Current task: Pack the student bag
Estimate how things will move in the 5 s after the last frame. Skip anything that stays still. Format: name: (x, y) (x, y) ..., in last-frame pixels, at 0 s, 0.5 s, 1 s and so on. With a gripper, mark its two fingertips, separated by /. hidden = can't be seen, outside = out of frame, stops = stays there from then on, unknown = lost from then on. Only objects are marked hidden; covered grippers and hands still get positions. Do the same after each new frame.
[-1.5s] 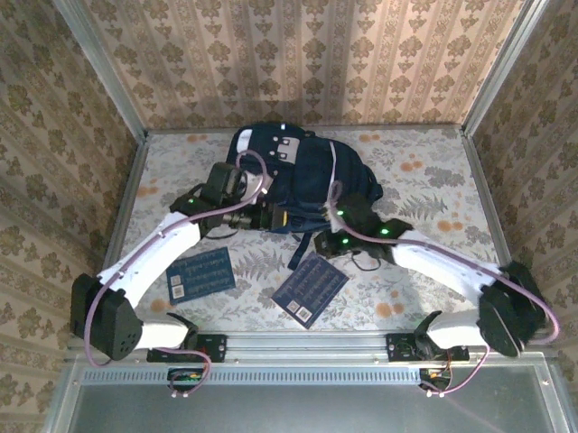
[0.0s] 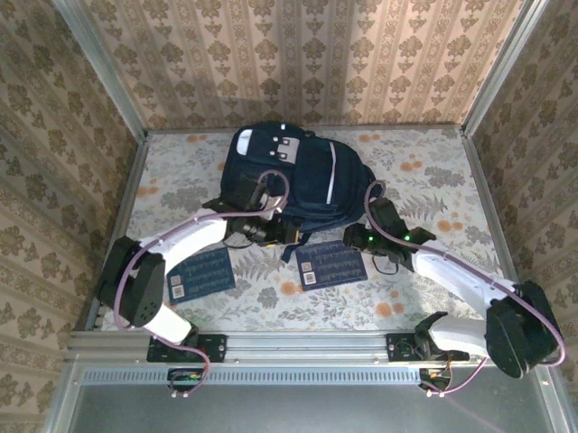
dark navy book: (331, 264) (332, 263) (333, 262) (334, 261) (339, 263) (339, 264) (343, 252) (350, 232) (354, 224) (354, 220) (349, 221)
robot's left gripper: (283, 241)/(296, 240) (321, 237)/(334, 240) (319, 244)/(333, 248) (319, 249)/(333, 252) (326, 257)/(340, 258) (328, 258)/(340, 259) (335, 250)/(336, 250) (334, 226)/(334, 226) (334, 217)/(335, 217) (316, 209)/(325, 206) (321, 215)/(326, 215)
robot's right gripper: (346, 237)/(356, 239) (353, 275)/(361, 279) (349, 282)/(356, 286) (357, 261)/(365, 266) (360, 252)/(371, 264) (353, 248)/(361, 260) (355, 248)/(365, 259) (361, 243)/(375, 254) (353, 221)/(358, 232) (359, 215)/(359, 216) (348, 216)/(348, 216)

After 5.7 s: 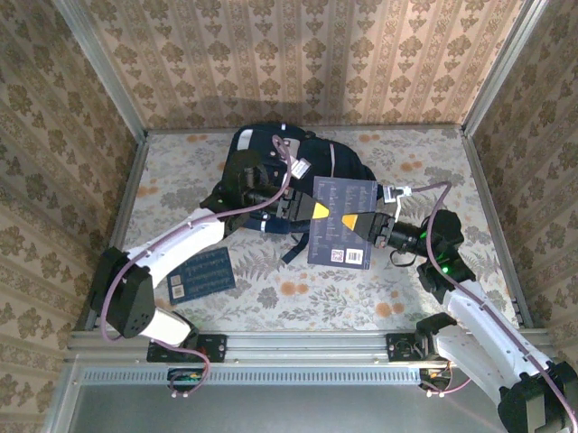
dark navy book: (342, 223) (344, 203) (345, 184) (346, 172) (347, 172) (351, 176) (394, 202) (398, 211) (402, 219) (402, 213) (402, 207)
robot's left gripper: (327, 213)/(327, 213) (314, 181)/(314, 181) (325, 172)/(325, 171) (328, 172)/(328, 171) (329, 173)/(329, 172) (332, 177)/(332, 174) (319, 158)/(333, 155) (326, 179)/(339, 177) (334, 177)/(343, 176) (336, 179)/(337, 179) (320, 161)/(321, 161)
robot's right gripper: (343, 218)/(343, 218) (350, 212)/(352, 215) (350, 197)/(352, 202) (352, 179)/(352, 182) (356, 180)/(356, 182) (356, 186)/(357, 187) (394, 211)/(396, 213) (400, 224)/(402, 226) (402, 226)/(404, 228) (400, 227)/(402, 229) (402, 214)/(405, 215)

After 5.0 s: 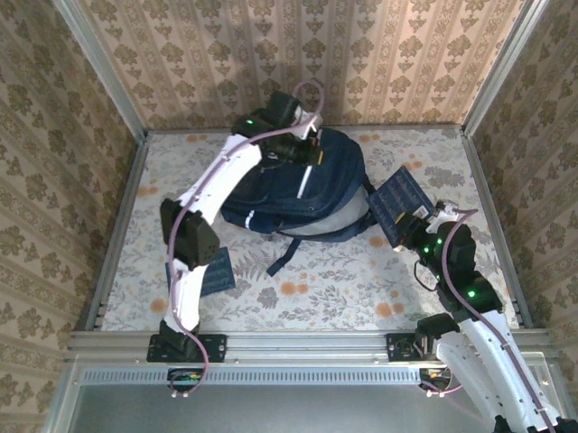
navy backpack: (299, 186) (307, 195) (312, 201) (310, 195) (308, 188) (306, 181) stops
dark navy book: (402, 207) (364, 220) (335, 223) hidden hidden hidden hidden hidden hidden hidden hidden
teal blue book: (201, 275) (201, 275) (201, 275) (201, 275) (201, 275) (201, 275) (201, 275) (201, 275) (201, 276) (230, 267) (268, 269)
robot's left gripper: (319, 160)/(320, 160) (305, 155)/(306, 155) (309, 149)/(309, 149) (313, 145)/(313, 145) (300, 133)/(300, 133) (304, 137)/(304, 136) (309, 149)/(319, 145) (225, 197)/(247, 188) (198, 261)/(223, 241) (220, 263)/(248, 249) (280, 264)/(303, 260)
robot's right gripper: (402, 214)/(405, 216) (352, 230)/(354, 231) (343, 225)/(344, 226) (312, 202)/(314, 204) (296, 183)/(311, 193) (348, 196)/(365, 204) (365, 209)/(384, 215) (345, 223)/(364, 223) (329, 237)/(349, 232) stops

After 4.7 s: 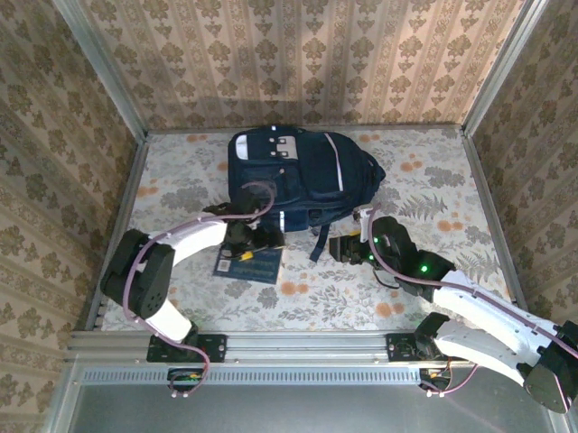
teal blue book: (249, 261) (280, 275) (281, 273) (279, 274) (278, 275) (277, 275) (280, 266) (282, 239) (285, 220) (288, 216) (291, 211)
robot's left gripper: (252, 256)/(279, 247) (285, 273)/(305, 270) (264, 280)/(281, 277) (253, 289)/(263, 287) (253, 290)/(263, 288) (252, 289)/(263, 287) (243, 284)/(262, 281) (240, 247)/(260, 237) (261, 210)/(270, 201) (276, 195)/(277, 194) (277, 191)/(278, 190)
robot's right gripper: (330, 240)/(349, 235) (324, 245)/(342, 240) (296, 249)/(309, 245) (285, 256)/(294, 253) (281, 261)/(289, 259) (281, 263)/(285, 262) (285, 260)/(287, 260) (296, 229)/(297, 230) (301, 214)/(301, 214) (307, 208)/(308, 209) (311, 204)/(323, 212)

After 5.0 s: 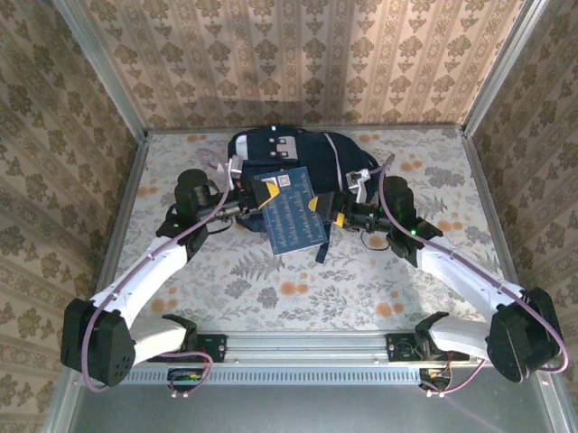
navy backpack: (303, 180) (303, 180) (303, 180) (303, 180) (303, 180) (303, 180) (303, 180) (302, 181) (302, 181) (298, 186) (293, 193)
teal blue book: (291, 211) (294, 212) (294, 212) (297, 198) (301, 176) (306, 168) (319, 170) (348, 181) (385, 199) (396, 207) (389, 208)
robot's left gripper: (277, 191)/(278, 190) (283, 190)/(284, 189) (292, 199)/(295, 195) (296, 189)/(297, 188) (293, 154)/(293, 153) (298, 156)/(299, 154) (302, 160)/(303, 158) (301, 149)/(315, 143) (325, 173)/(341, 167) (305, 206)/(321, 202) (296, 219)/(313, 219)
robot's right gripper: (310, 204)/(323, 212) (306, 200)/(307, 203) (310, 198)/(311, 199) (317, 195)/(324, 205) (319, 196)/(317, 206) (325, 179)/(325, 182) (323, 177)/(323, 178) (389, 187)/(391, 189) (405, 212)/(408, 213) (403, 213)/(406, 214) (389, 215)/(391, 216)

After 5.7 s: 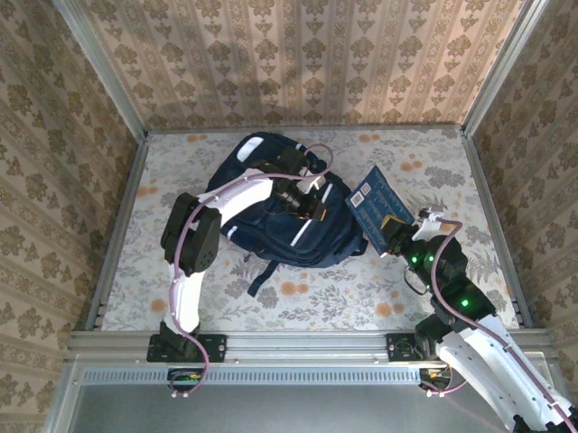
navy backpack: (284, 203) (283, 202) (277, 200) (272, 196) (278, 191) (279, 190) (280, 188) (279, 187) (273, 192) (268, 194) (266, 196)
teal blue book: (380, 210) (388, 211) (370, 215) (335, 215) (300, 196) hidden hidden hidden hidden hidden hidden
robot's left gripper: (316, 218)/(322, 219) (315, 213)/(315, 213) (274, 166)/(275, 166) (269, 153)/(269, 153) (271, 149)/(272, 149) (274, 145)/(274, 145) (270, 143)/(270, 143) (272, 145)/(273, 145) (264, 159)/(264, 158) (297, 158)/(297, 158) (301, 158)/(301, 157)
robot's right gripper: (386, 216)/(389, 217) (391, 219)/(394, 220) (389, 217)/(391, 218) (343, 221)/(344, 223) (310, 197)/(311, 199) (261, 183)/(264, 186) (265, 178)/(282, 186) (326, 181)/(338, 184) (340, 207)/(348, 207) (313, 237)/(317, 236) (294, 261)/(301, 257)

